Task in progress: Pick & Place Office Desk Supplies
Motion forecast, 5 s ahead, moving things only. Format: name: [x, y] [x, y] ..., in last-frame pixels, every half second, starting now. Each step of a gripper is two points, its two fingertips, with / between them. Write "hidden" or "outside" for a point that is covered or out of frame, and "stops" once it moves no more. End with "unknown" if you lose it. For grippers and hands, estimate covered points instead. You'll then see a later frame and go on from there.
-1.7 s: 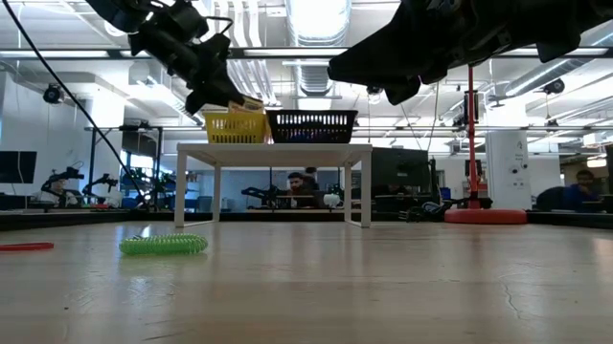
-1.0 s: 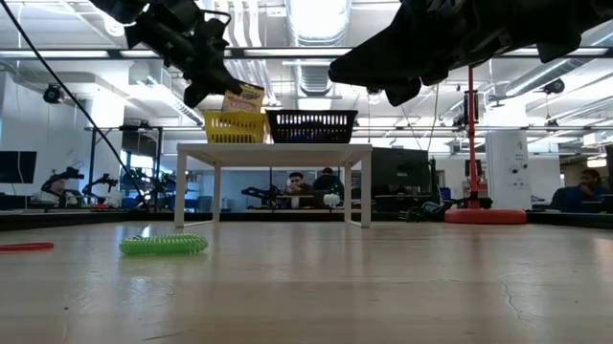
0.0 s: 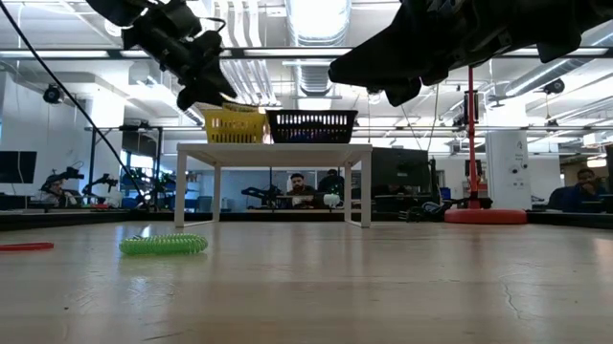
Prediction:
red rubber band: [21, 247] [21, 247] [21, 247] [21, 247] [21, 247] [21, 247] [21, 247] [21, 247] [36, 237] [158, 176] [242, 139]
robot's left gripper: [231, 108]/[236, 98] [215, 87]/[220, 80] [202, 129]/[202, 129] [215, 126]/[215, 126] [186, 120]/[186, 120] [125, 69]/[125, 69] outside outside outside [208, 119]/[208, 119] [267, 58]/[267, 58]
robot's right gripper: [333, 72]/[331, 76] [333, 72]/[331, 76] [332, 72]/[331, 76] [331, 73]/[330, 77] [330, 89]/[329, 93] [323, 109]/[322, 112] [305, 88]/[305, 92] [308, 97]/[308, 100] [309, 97]/[308, 101] [305, 89]/[305, 93] [291, 66]/[291, 73]

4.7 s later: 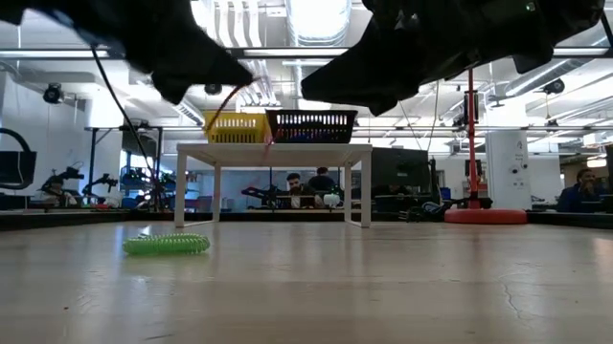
red rubber band: [235, 139] [247, 139] [259, 139] [262, 141] [258, 149] [286, 105] [305, 89] hidden hidden hidden hidden
robot's left gripper: [251, 82]/[251, 82] [267, 58]/[267, 58] [264, 65]/[264, 65] [264, 64]/[264, 64] [264, 69]/[264, 62] [248, 104]/[249, 89] stops
robot's right gripper: [305, 88]/[304, 95] [279, 50]/[279, 56] [269, 86]/[269, 87] [270, 97]/[271, 98] [277, 104]/[277, 104] [297, 57]/[297, 57] [320, 54]/[320, 54] [327, 82]/[327, 82] [327, 95]/[328, 95] [324, 99]/[330, 101] [333, 103]/[341, 106]

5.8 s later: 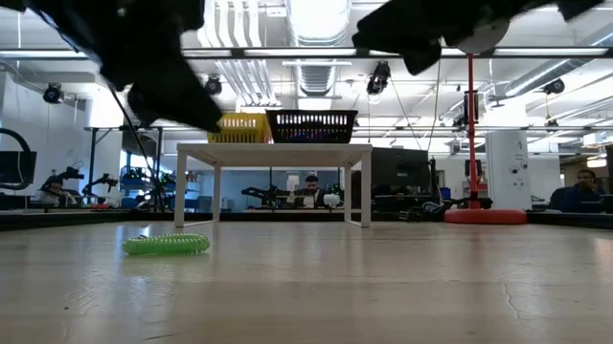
twisted red rubber band: hidden hidden hidden hidden hidden hidden hidden [25, 214] [194, 84] [243, 60] [242, 68]
robot's left gripper: [224, 127]/[225, 114] outside outside outside [19, 222]/[18, 222] outside outside outside [223, 60]/[223, 58] [255, 56]/[255, 55] [253, 60]/[253, 58]
robot's right gripper: [357, 32]/[353, 42] [340, 76]/[338, 82] [326, 48]/[325, 54] [327, 52]/[326, 57] [328, 53]/[326, 58] [328, 53]/[326, 58] [328, 54]/[327, 59] [328, 54]/[327, 58] [326, 53]/[325, 60] [294, 15]/[289, 41] [248, 44]/[249, 56]

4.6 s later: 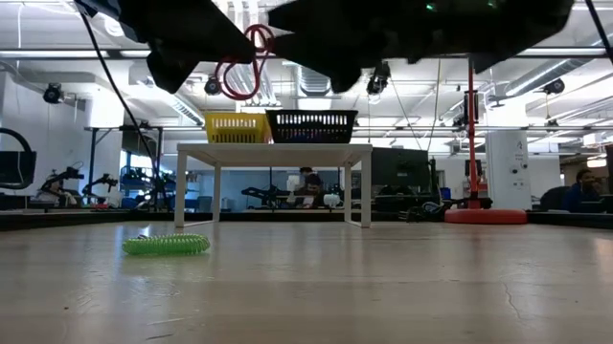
twisted red rubber band: [244, 62] [244, 69] [286, 73] hidden hidden hidden hidden hidden hidden hidden hidden
robot's left gripper: [255, 56]/[255, 55] [252, 63]/[252, 61] [224, 135]/[228, 118] [218, 147]/[224, 131] [218, 147]/[224, 132] [211, 150]/[213, 133] outside outside outside outside [163, 119]/[163, 119]
robot's right gripper: [274, 21]/[271, 45] [249, 49]/[249, 55] [292, 61]/[292, 62] [302, 77]/[302, 77] [306, 119]/[309, 120] [328, 83]/[336, 87] [333, 27]/[333, 38] [342, 35]/[341, 45] [341, 34]/[341, 44] [341, 36]/[340, 45] [290, 48]/[291, 59]

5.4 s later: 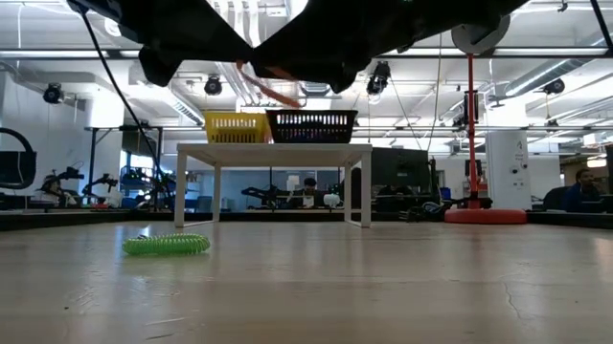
orange rubber band: [272, 82] [270, 89] [306, 72] hidden hidden hidden hidden hidden hidden hidden hidden
green spiral wristband: [166, 245] [166, 245] [166, 245] [166, 245] [166, 245] [166, 245] [164, 236] [161, 215] [173, 181] [224, 122] [230, 118]
robot's left gripper: [251, 56]/[252, 56] [247, 66]/[248, 64] [210, 144]/[216, 132] [212, 141]/[218, 129] [212, 141]/[218, 129] [210, 145]/[214, 131] [175, 161]/[163, 149] [168, 252]/[162, 255] [191, 212]/[191, 212] [247, 149]/[246, 149] [241, 158]/[239, 157]
robot's right gripper: [253, 61]/[257, 71] [268, 84]/[268, 84] [302, 65]/[302, 65] [303, 97]/[303, 97] [311, 113]/[316, 116] [307, 44]/[309, 52] [362, 78]/[357, 84] [318, 118]/[318, 121] [298, 100]/[298, 106] [231, 98]/[231, 106] [238, 102]/[238, 103]

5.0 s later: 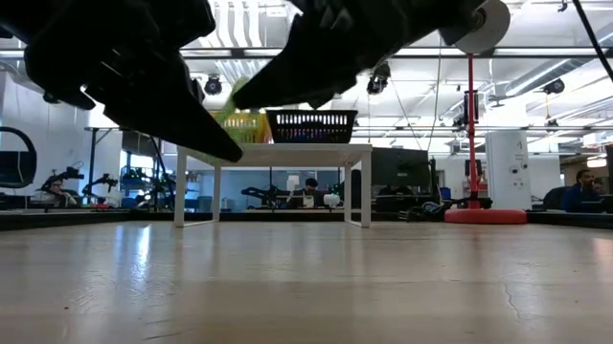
green spiral wristband: [230, 118] [314, 62] [305, 97] hidden hidden hidden hidden hidden hidden hidden hidden
orange rubber band: hidden hidden hidden hidden hidden hidden hidden hidden [122, 134] [246, 80] [246, 80]
robot's left gripper: [241, 158]/[239, 157] [241, 162]/[239, 158] [245, 161]/[244, 158] [243, 163]/[243, 160] [123, 177]/[104, 168] outside outside outside [185, 105]/[185, 105] [263, 63]/[263, 63] [266, 58]/[266, 58]
robot's right gripper: [238, 102]/[238, 103] [311, 56]/[312, 57] [304, 82]/[305, 83] [296, 90]/[302, 97] outside/[333, 16] [362, 12]/[357, 25] [356, 1]/[351, 13] [356, 4]/[352, 15] [331, 54]/[328, 64] [296, 55]/[297, 72] [286, 33]/[285, 51]

